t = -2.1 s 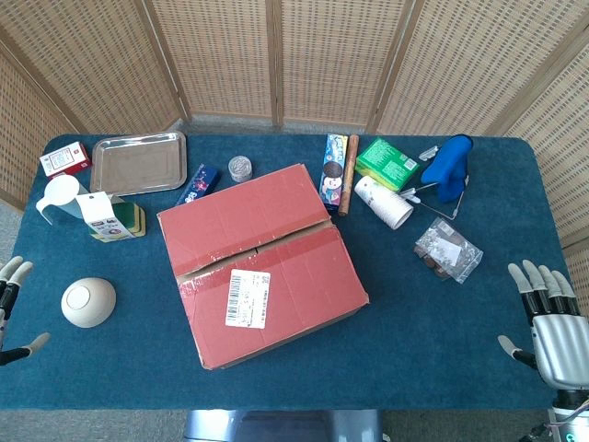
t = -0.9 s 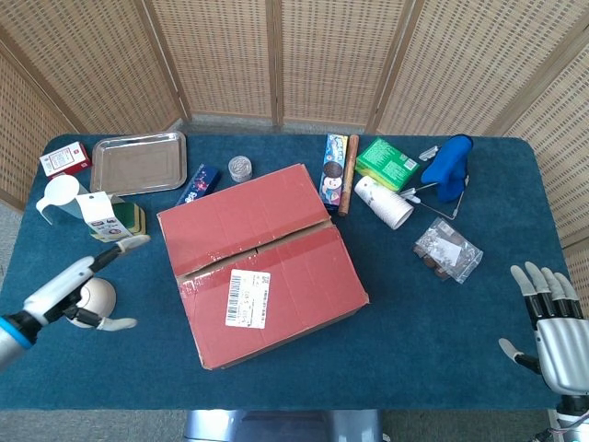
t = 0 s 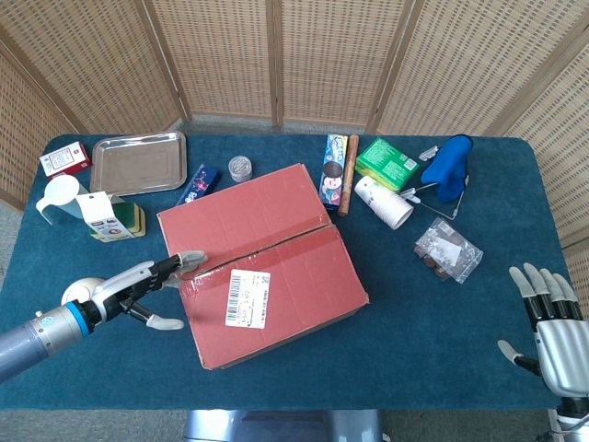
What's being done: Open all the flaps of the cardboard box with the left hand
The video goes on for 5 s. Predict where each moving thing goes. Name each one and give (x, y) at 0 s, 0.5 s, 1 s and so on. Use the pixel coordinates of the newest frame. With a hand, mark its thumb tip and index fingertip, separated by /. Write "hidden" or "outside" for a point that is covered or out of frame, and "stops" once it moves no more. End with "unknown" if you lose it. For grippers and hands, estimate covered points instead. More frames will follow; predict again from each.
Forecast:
red cardboard box: (263, 266) (263, 266) (263, 266) (265, 266) (281, 302) (269, 295) (269, 295) (269, 295) (266, 293) (262, 282) (260, 274)
left robot hand: (183, 324)/(205, 255) (180, 325)/(210, 251) (188, 345)/(231, 261) (222, 378)/(273, 292) (244, 396)/(292, 314) (227, 363)/(260, 286) (223, 345)/(246, 272) (217, 335)/(236, 262) (205, 315)/(219, 237) (184, 281)/(195, 203) (181, 256)/(187, 183)

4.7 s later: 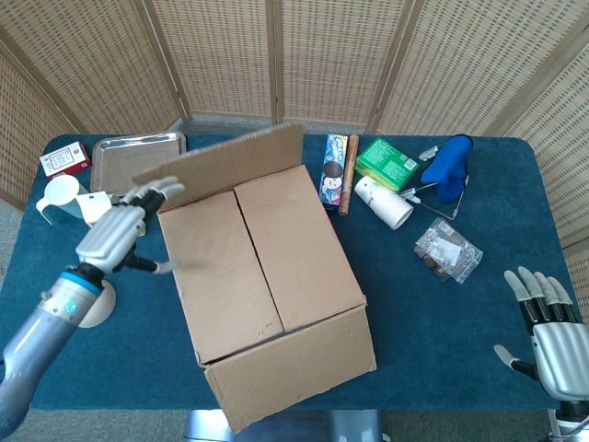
red cardboard box: (260, 275) (261, 274) (261, 273) (261, 273) (261, 273) (261, 273) (265, 271) (271, 270) stops
left robot hand: (174, 265)/(183, 188) (185, 249)/(189, 179) (197, 239)/(200, 173) (221, 256)/(234, 186) (246, 263)/(263, 195) (258, 263)/(280, 194) (268, 260)/(294, 187) (281, 245)/(306, 169) (300, 221)/(323, 144) (331, 207)/(354, 134) (335, 207)/(357, 136)
right robot hand: (495, 345)/(506, 272) (497, 345)/(508, 271) (497, 346)/(509, 271) (497, 346)/(509, 272) (498, 346)/(511, 271) (499, 346)/(513, 271) (500, 347)/(514, 271) (499, 348)/(514, 272) (501, 347)/(516, 271) stops

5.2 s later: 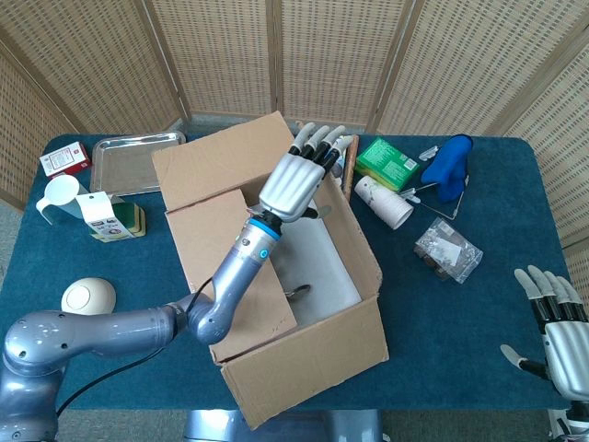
red cardboard box: (272, 268) (276, 268) (288, 266) (285, 268) (285, 268) (285, 268) (285, 268) (285, 268) (285, 268) (280, 270) (277, 272)
left robot hand: (330, 208)/(352, 138) (340, 204)/(363, 134) (362, 196)/(387, 124) (343, 207)/(372, 140) (299, 224)/(326, 172) (268, 258)/(280, 231) (276, 268)/(287, 241) (283, 269)/(292, 243) (283, 271)/(283, 250) (278, 272)/(280, 255) (268, 276)/(270, 259)
right robot hand: (502, 345)/(516, 270) (501, 345)/(516, 269) (501, 347)/(515, 271) (500, 347)/(515, 271) (499, 347)/(512, 271) (498, 347)/(509, 272) (497, 347)/(508, 273) (496, 348)/(506, 273) (496, 347)/(505, 272) (494, 348)/(503, 273) (490, 350)/(497, 275)

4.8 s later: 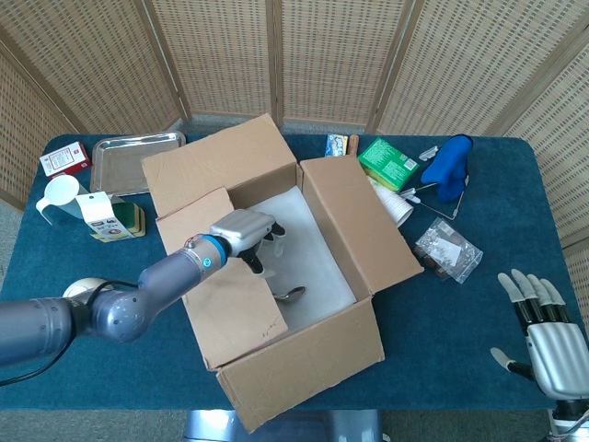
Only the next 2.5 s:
red cardboard box: (278, 271) (275, 273) (274, 274) (268, 275) (253, 277) (258, 278)
left robot hand: (274, 274)/(277, 255) (258, 280)/(261, 264) (236, 294)/(240, 274) (203, 313)/(211, 287) (166, 325)/(175, 298) (144, 329)/(151, 303)
right robot hand: (491, 349)/(500, 274) (487, 350)/(492, 276) (482, 352)/(484, 279) stops

